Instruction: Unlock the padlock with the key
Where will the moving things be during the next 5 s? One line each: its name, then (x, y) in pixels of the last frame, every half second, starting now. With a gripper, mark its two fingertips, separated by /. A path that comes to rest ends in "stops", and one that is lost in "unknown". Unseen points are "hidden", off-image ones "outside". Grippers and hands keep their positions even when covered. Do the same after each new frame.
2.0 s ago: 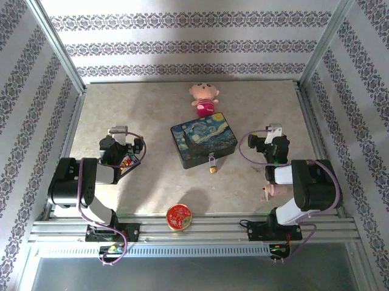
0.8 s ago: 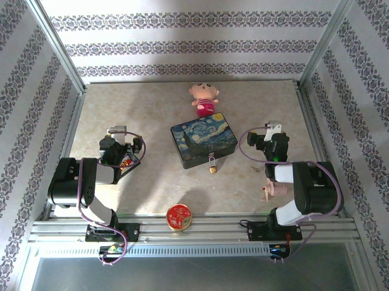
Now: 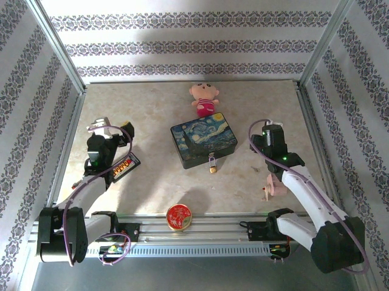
robot's left gripper: (108, 127)/(127, 122) (116, 136)/(134, 130) (119, 138)/(136, 131) stops
robot's right gripper: (257, 138)/(271, 141) (253, 166)/(265, 169) (253, 166)/(264, 169) (250, 165)/(260, 168) (247, 167)/(257, 169) (248, 172)/(256, 174) (249, 171)/(256, 173) (254, 168)/(258, 169) (254, 169)/(259, 171) (255, 171)/(259, 172) (257, 172)/(257, 172)

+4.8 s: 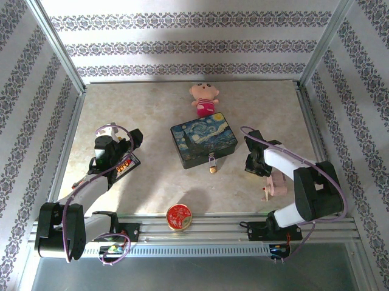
small metal key: hidden hidden hidden hidden (209, 123) (204, 125) (203, 126) (203, 126) (200, 126) (205, 129) (208, 128)
robot's left gripper: (122, 138)/(138, 131) (121, 136)/(137, 129) (125, 124)/(139, 117) (160, 126)/(175, 131) (193, 132)/(201, 143) (202, 129)/(207, 137) (204, 126)/(208, 132) (206, 129)/(206, 129) (198, 126)/(198, 126) (202, 129)/(202, 129) (205, 129)/(205, 129)
robot's right gripper: (255, 171)/(257, 172) (257, 170)/(257, 170) (244, 147)/(244, 147) (224, 129)/(224, 129) (210, 123)/(210, 123) (204, 125)/(204, 125) (204, 125)/(204, 125) (204, 126)/(204, 126) (207, 126)/(211, 126) (209, 132)/(214, 134) (207, 131)/(212, 133)

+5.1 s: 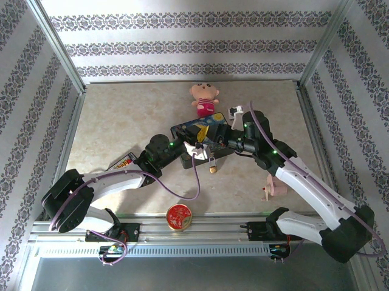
small metal key: (208, 127) (208, 127) (196, 116) (191, 112) (195, 118) (197, 120) (196, 120) (196, 121) (197, 132) (198, 138) (198, 141)
robot's left gripper: (205, 128)/(205, 128) (205, 128)/(205, 129) (184, 113)/(199, 136) (175, 108)/(189, 112) (184, 119)/(190, 119) (192, 118)/(195, 120) (193, 118)/(194, 119) (192, 119)/(192, 119) (186, 123)/(186, 123) (195, 139)/(195, 139) (196, 139)/(196, 139)
robot's right gripper: (205, 131)/(210, 133) (205, 131)/(205, 131) (220, 126)/(220, 126) (211, 131)/(211, 131) (207, 124)/(207, 124) (199, 123)/(199, 123) (195, 121)/(195, 121) (194, 121)/(195, 121) (207, 134)/(212, 128) (206, 139)/(211, 133) (196, 144)/(199, 140)

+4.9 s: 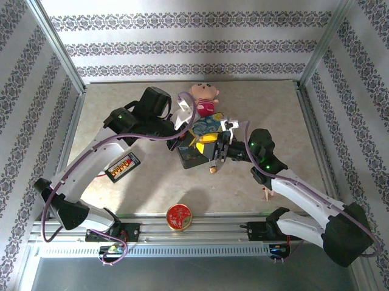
small metal key: (198, 141) (198, 139) (197, 138) (197, 136) (199, 135) (216, 133) (239, 136) hidden hidden hidden hidden
brass padlock: (213, 165) (213, 165) (213, 165) (213, 165) (213, 165) (213, 165) (213, 165) (213, 165) (207, 163) (195, 157) (190, 155)
Starry Night tin box: (204, 140) (204, 140) (204, 140) (204, 140) (204, 140) (204, 140) (204, 140) (204, 140) (196, 139) (183, 135) (178, 133)
robot's left gripper: (196, 140)/(196, 140) (198, 137)/(198, 137) (196, 136)/(196, 136) (197, 135)/(197, 135) (197, 133)/(197, 133) (176, 117)/(193, 130) (169, 141)/(190, 146) (171, 145)/(192, 146) (172, 147)/(190, 145) (157, 144)/(175, 139) (147, 141)/(165, 134)
robot's right gripper: (197, 144)/(200, 139) (193, 145)/(194, 142) (194, 143)/(194, 142) (195, 143)/(195, 142) (197, 141)/(197, 141) (216, 133)/(216, 133) (242, 141)/(242, 141) (244, 139)/(244, 139) (234, 137)/(234, 137) (217, 133)/(217, 133) (218, 133)/(218, 133)

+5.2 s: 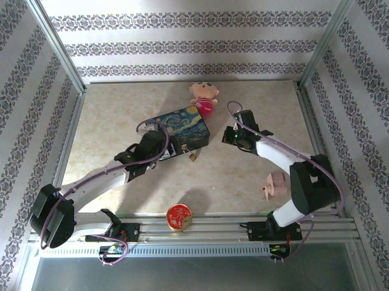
small metal key: hidden hidden hidden hidden hidden hidden hidden hidden (236, 152) (222, 162) (206, 167)
robot's left gripper: (155, 148)/(174, 142) (176, 159)/(197, 155) (177, 153)/(197, 151) (175, 159)/(191, 157) (176, 162)/(191, 160) (180, 158)/(191, 156) (182, 158)/(190, 157) (183, 158)/(189, 157) (184, 159)/(190, 158) (187, 158)/(193, 156) (188, 157)/(193, 156)
robot's right gripper: (225, 136)/(225, 136) (234, 144)/(234, 144) (237, 149)/(237, 149) (237, 151)/(237, 151) (239, 152)/(239, 152) (238, 152)/(238, 152) (238, 152)/(238, 152) (239, 152)/(239, 152) (236, 157)/(236, 157) (222, 165)/(222, 165) (207, 169)/(207, 169)

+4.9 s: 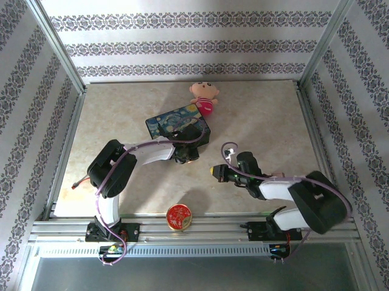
small metal key: (210, 167) (195, 165) (195, 164) (195, 164) (195, 164) (195, 164) (195, 163) stops
robot's right gripper: (211, 170)/(211, 170) (195, 167)/(195, 167) (196, 166)/(196, 166) (196, 167)/(196, 167) (196, 166)/(196, 166) (197, 165)/(197, 165) (196, 164)/(196, 164) stops

